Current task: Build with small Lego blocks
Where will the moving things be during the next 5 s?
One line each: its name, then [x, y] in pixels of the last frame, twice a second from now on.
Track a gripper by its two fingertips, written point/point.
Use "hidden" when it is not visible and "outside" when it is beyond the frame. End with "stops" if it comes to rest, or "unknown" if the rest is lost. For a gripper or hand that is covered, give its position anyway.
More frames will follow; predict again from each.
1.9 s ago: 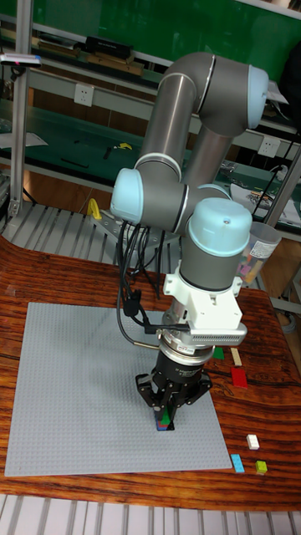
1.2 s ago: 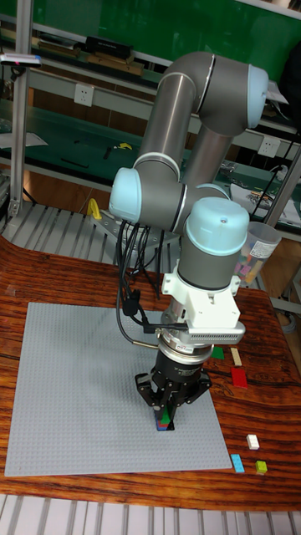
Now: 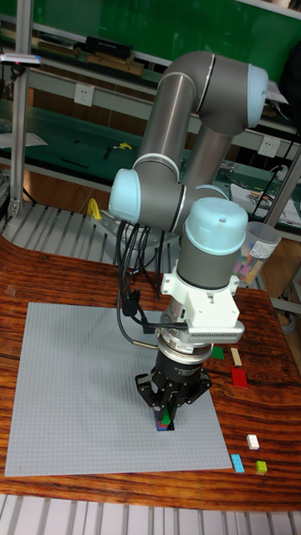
black robot gripper: [160, 420]/[172, 419] [160, 420]/[172, 419] [155, 417]/[167, 416] [156, 417]/[168, 416] [159, 418]/[171, 418] [160, 420]/[172, 419] [160, 419]/[172, 419] [157, 418]/[173, 417] [154, 417]/[174, 415] [154, 416]/[174, 414] [158, 416]/[171, 415]

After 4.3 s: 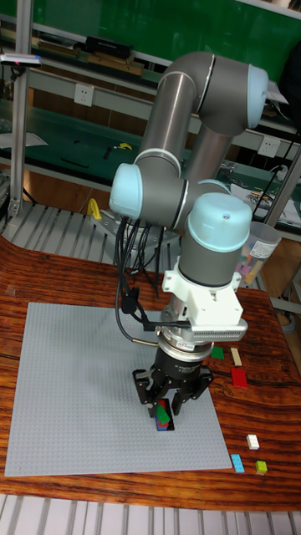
black robot gripper: [152, 416]/[175, 414] [157, 416]/[172, 415] [161, 416]/[169, 415] [163, 416]/[165, 416] [157, 417]/[159, 417] [150, 417]/[153, 417] [148, 416]/[150, 416] [146, 413]/[148, 413] [148, 413]/[150, 413] [150, 412]/[153, 412] [152, 410]/[154, 410]

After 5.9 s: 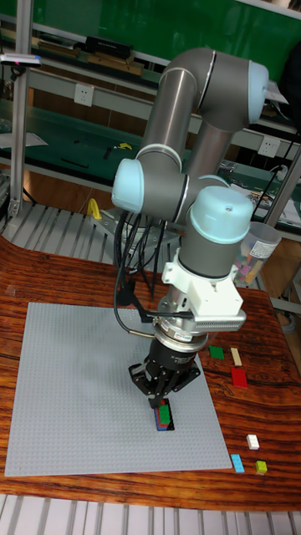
black robot gripper: [154, 407]/[157, 407] [161, 407]/[164, 407] [169, 407]/[171, 407] [174, 407]/[177, 407] [176, 407]/[178, 407] [176, 409]/[179, 409] [175, 411]/[178, 411] [175, 410]/[177, 410] [175, 409]/[177, 409] stops

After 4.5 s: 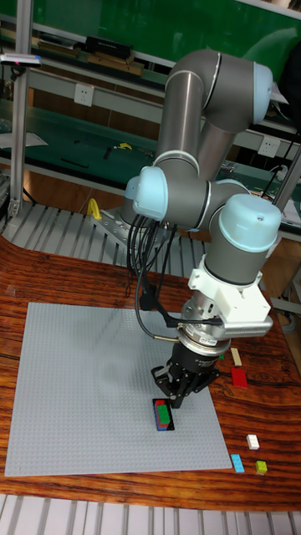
black robot gripper: [174, 408]/[177, 408] [173, 407]/[175, 407] [171, 407]/[174, 407] [170, 408]/[173, 408] [169, 411]/[172, 411] [168, 415]/[171, 415] [168, 417]/[170, 417] [168, 413]/[171, 413] [169, 408]/[171, 408] [169, 405]/[172, 405] [170, 405]/[172, 405]

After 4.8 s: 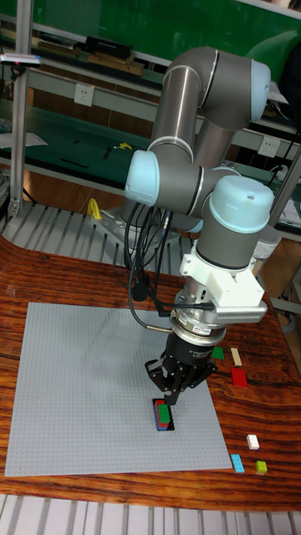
black robot gripper: [170, 404]/[172, 404] [170, 405]/[172, 405] [170, 407]/[172, 407] [167, 412]/[170, 412] [165, 416]/[168, 416] [164, 417]/[167, 417] [164, 416]/[166, 416] [164, 414]/[166, 414] [165, 409]/[168, 409] stops

